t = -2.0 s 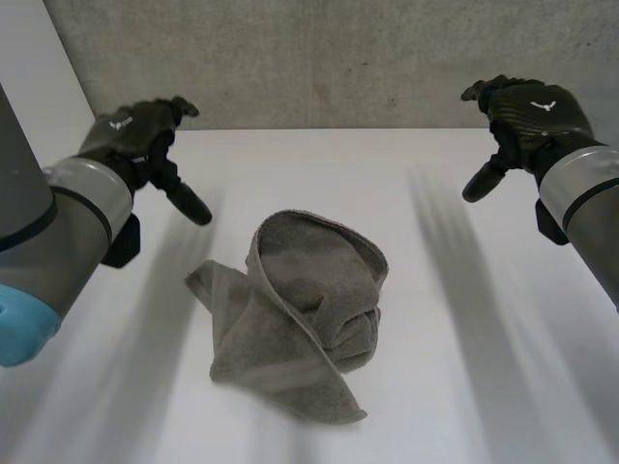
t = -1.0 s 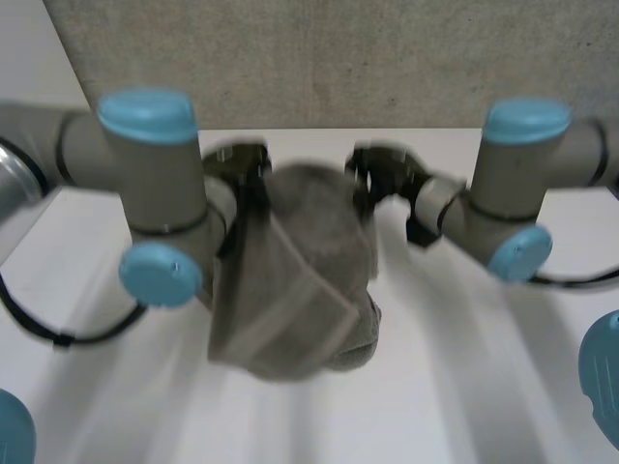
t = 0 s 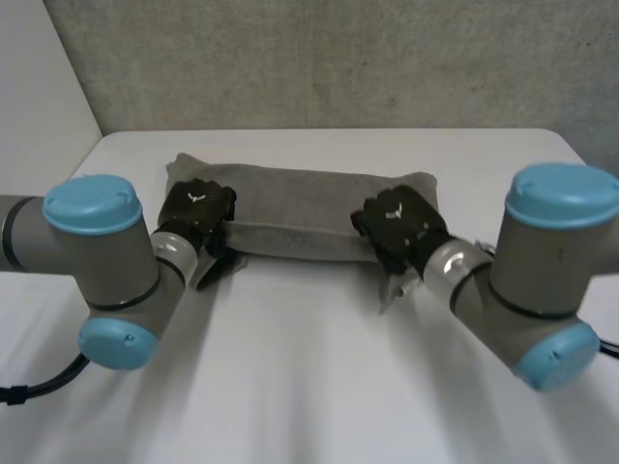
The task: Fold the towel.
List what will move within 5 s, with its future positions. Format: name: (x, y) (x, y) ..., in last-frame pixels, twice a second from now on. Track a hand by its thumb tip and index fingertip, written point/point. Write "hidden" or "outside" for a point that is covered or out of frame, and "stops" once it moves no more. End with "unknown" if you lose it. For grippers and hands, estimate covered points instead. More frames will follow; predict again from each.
gray towel: (304, 215) (312, 224) (311, 237) (309, 240) (309, 240) (309, 240) (313, 224) (316, 208) (310, 212) (321, 267) (324, 270)
left hand: (223, 248)/(229, 222) (231, 269)/(233, 242) (227, 287)/(237, 253) (227, 297)/(239, 262) (225, 308)/(241, 238) (222, 307)/(232, 249) (195, 250)/(201, 206) (168, 193)/(170, 162) (155, 200)/(156, 176) (179, 321)/(185, 291) (186, 326)/(192, 293)
right hand: (385, 261)/(362, 232) (434, 271)/(419, 246) (453, 279)/(440, 256) (457, 284)/(442, 261) (456, 287)/(441, 263) (456, 288)/(441, 264) (464, 247)/(450, 224) (472, 206)/(459, 184) (477, 203)/(460, 182) (471, 326)/(446, 291) (488, 336)/(465, 292)

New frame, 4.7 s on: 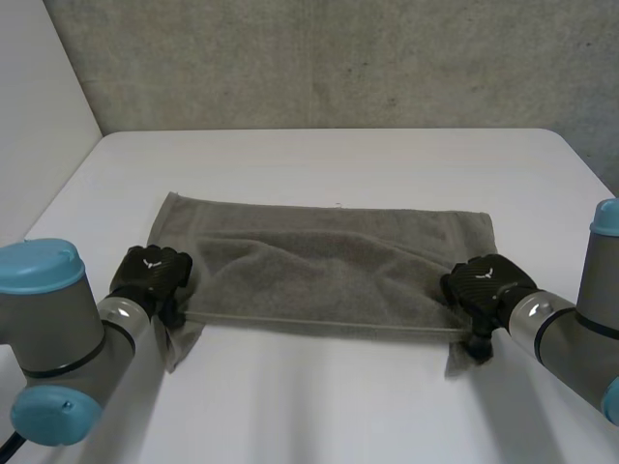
gray towel: (321, 271) (327, 270) (332, 270) (342, 265) (360, 247) (316, 99) (307, 138) (309, 232) (322, 234) (330, 225) (344, 264)
left hand: (179, 321)/(184, 287) (190, 329)/(198, 296) (202, 338)/(213, 305) (208, 336)/(220, 305) (145, 210)/(162, 182) outside outside (166, 289)/(180, 263) (152, 285)/(167, 256) (133, 258)/(150, 230) (131, 254)/(155, 227)
right hand: (476, 350)/(452, 302) (496, 327)/(474, 286) (515, 304)/(497, 271) (536, 276)/(519, 251) (552, 224)/(522, 204) outside outside (461, 262)/(448, 237) (498, 290)/(479, 257) (544, 223)/(530, 200) (606, 217)/(582, 190)

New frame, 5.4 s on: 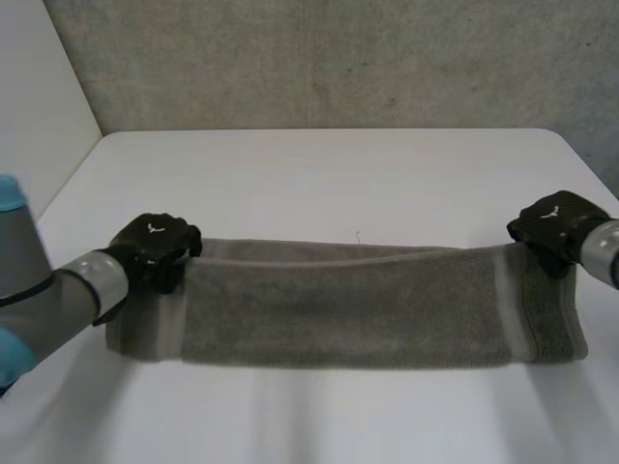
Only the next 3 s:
gray towel: (346, 305) (348, 302) (349, 298) (367, 296) (395, 297) (360, 298) (360, 298)
left hand: (177, 277)/(195, 255) (186, 277)/(203, 223) (196, 276)/(210, 191) (202, 280)/(216, 178) (202, 282)/(216, 180) (205, 287)/(220, 186) (242, 312)/(266, 240)
right hand: (554, 271)/(521, 242) (548, 302)/(513, 255) (542, 332)/(505, 268) (541, 346)/(511, 295) outside (358, 311)/(328, 259) (439, 344)/(400, 270)

